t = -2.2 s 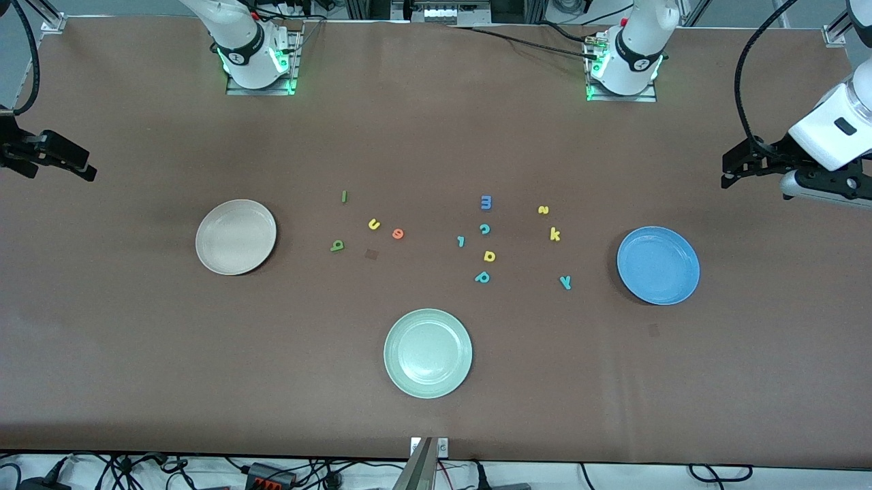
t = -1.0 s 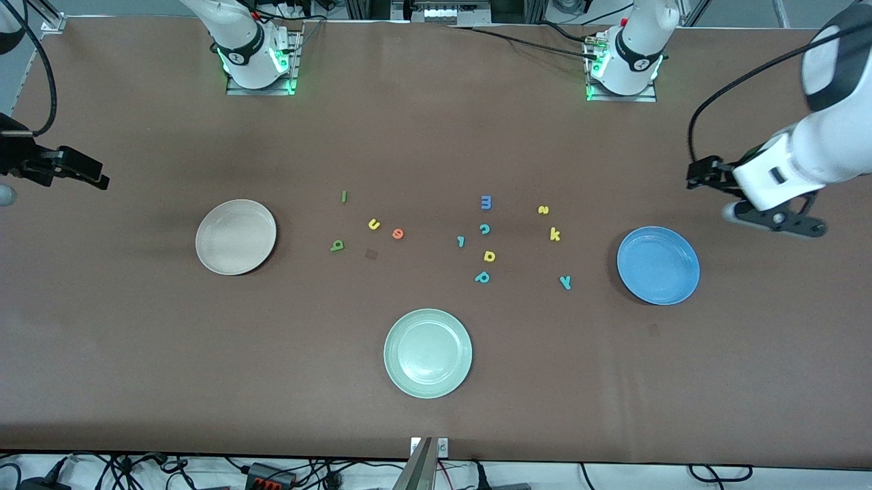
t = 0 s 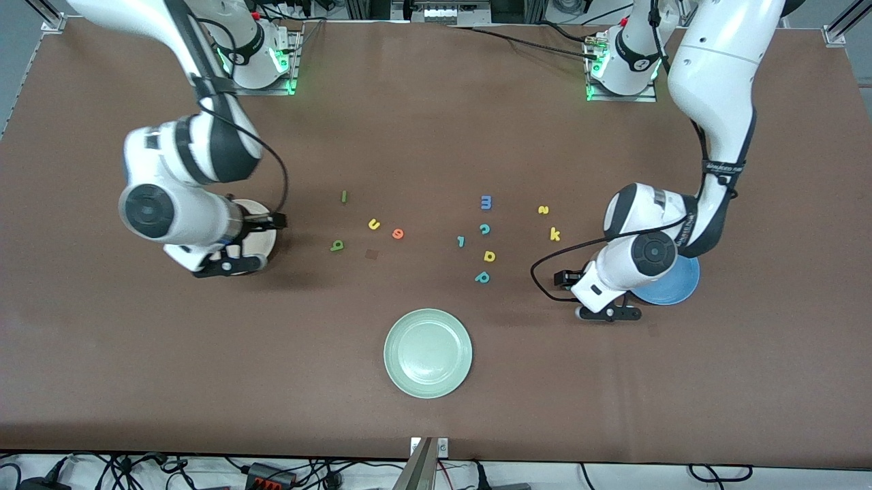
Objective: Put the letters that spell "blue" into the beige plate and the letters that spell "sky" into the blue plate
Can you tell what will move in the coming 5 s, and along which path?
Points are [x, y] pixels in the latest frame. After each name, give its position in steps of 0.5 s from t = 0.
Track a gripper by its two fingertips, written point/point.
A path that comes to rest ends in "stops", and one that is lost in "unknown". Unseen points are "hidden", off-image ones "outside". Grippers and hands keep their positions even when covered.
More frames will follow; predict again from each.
robot's left gripper: [562, 283]/[598, 283] [550, 277]/[579, 277] [557, 277]/[572, 277] [565, 280]/[575, 280] [631, 269]/[642, 269] [645, 264]/[655, 264] [619, 261]/[653, 262] [551, 239]/[587, 239] [541, 233]/[572, 235] [549, 235]/[560, 236] [565, 241]/[574, 241]
robot's right gripper: [238, 231]/[278, 226] [297, 235]/[334, 236] [316, 240]/[346, 243] [321, 241]/[350, 242] [321, 243]/[351, 241] [324, 245]/[349, 243] [327, 246]/[347, 244] [333, 247]/[344, 246] [331, 249]/[342, 248] [252, 240]/[263, 241] [235, 235]/[246, 237]

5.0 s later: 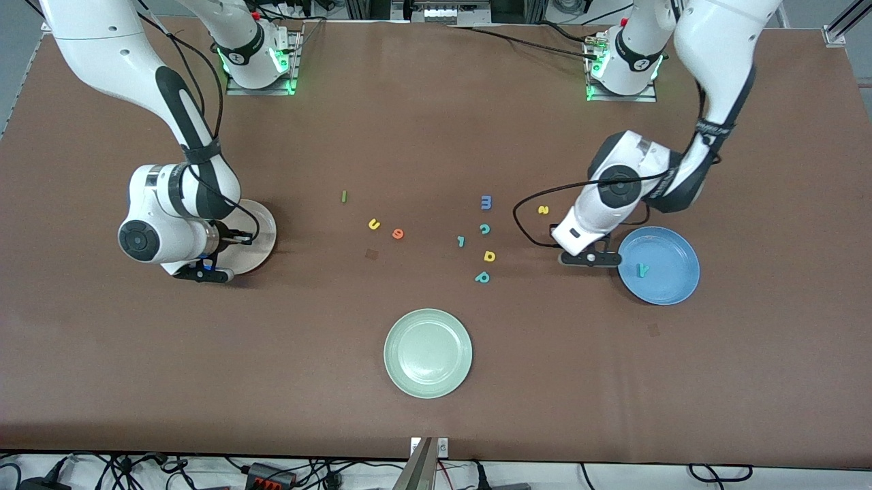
robot's left gripper: [566, 241]/[575, 241] [636, 246]/[647, 247] [641, 248]/[658, 250] [596, 229]/[633, 234] [537, 205]/[571, 210] [525, 201]/[556, 206] [530, 205]/[551, 208] [536, 209]/[545, 210] [561, 217]/[571, 218] [612, 241]/[624, 243] [651, 263]/[661, 266]
robot's right gripper: [235, 235]/[246, 237] [228, 227]/[262, 231] [299, 211]/[334, 217] [330, 193]/[362, 200] [334, 197]/[357, 202] [341, 199]/[352, 201] [345, 200]/[348, 201] [330, 210]/[333, 211] [250, 229]/[253, 230] [243, 228]/[247, 229] [230, 231]/[258, 235]

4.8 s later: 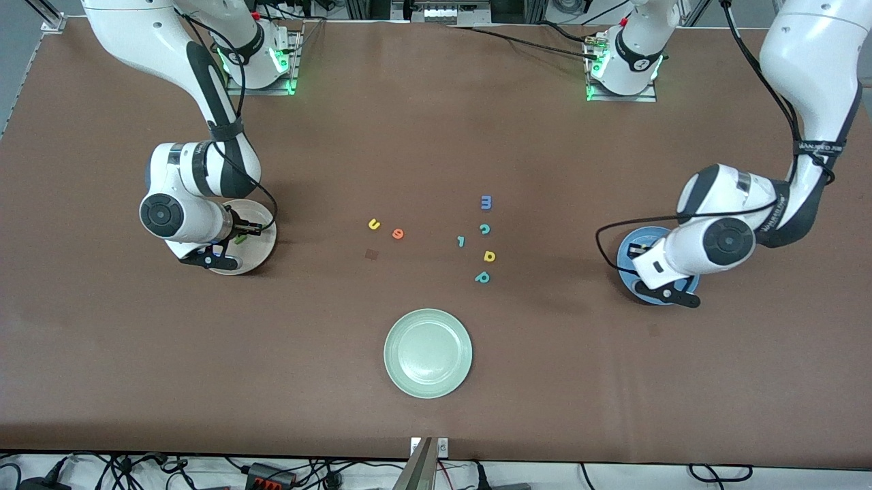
robot's left gripper: [640, 259]/[651, 262] [650, 263]/[671, 270] [649, 263]/[687, 275] [681, 224]/[729, 237] [707, 196]/[761, 209] [709, 192]/[764, 195] stops
robot's right gripper: [236, 228]/[254, 230] [243, 236]/[280, 239] [311, 225]/[345, 230] [344, 220]/[366, 234] [359, 219]/[376, 235] [364, 221]/[378, 234] [371, 222]/[379, 229] [366, 230]/[373, 235] [289, 244]/[298, 247] [225, 233]/[235, 236] [217, 224]/[227, 226]

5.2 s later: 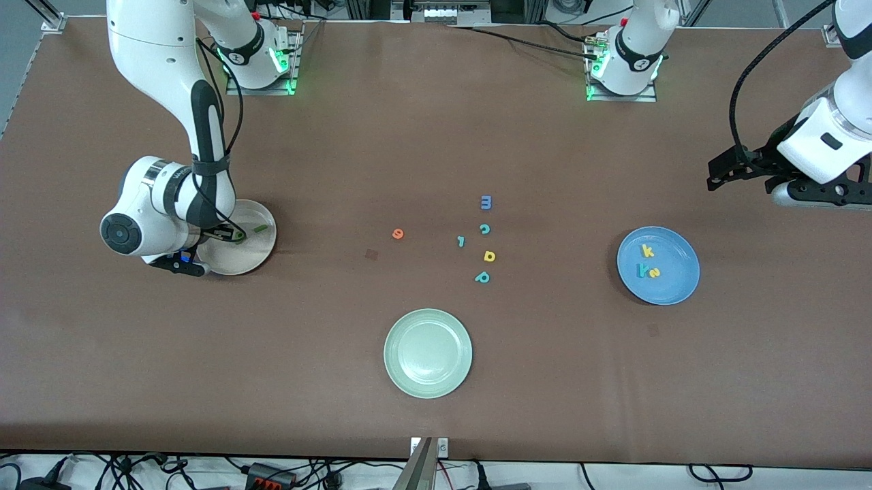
robot's right gripper: [216, 226]/[227, 228] [224, 242]/[256, 248] [301, 249]/[337, 254] [370, 235]/[400, 245] [388, 232]/[408, 239] [392, 233]/[406, 238] [393, 233]/[404, 238] [388, 239]/[398, 242] [300, 251]/[311, 254] [240, 238]/[251, 239] [235, 225]/[251, 226]

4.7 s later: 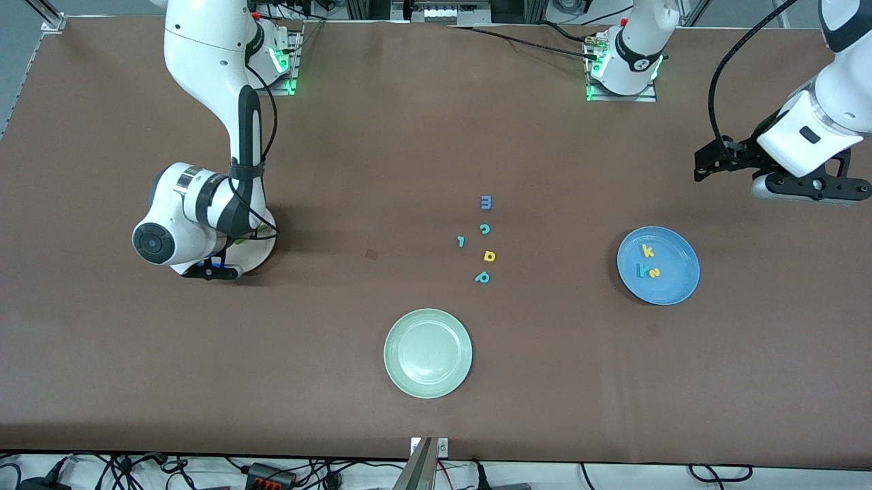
robot's right gripper: [237, 229]/[248, 230] [225, 224]/[253, 226] [204, 240]/[242, 243] [193, 264]/[233, 267] [167, 262]/[214, 265] [73, 243]/[125, 247] [33, 216]/[86, 221] [28, 214]/[83, 218] [35, 193]/[89, 196] [48, 174]/[100, 178] [47, 169]/[100, 172]

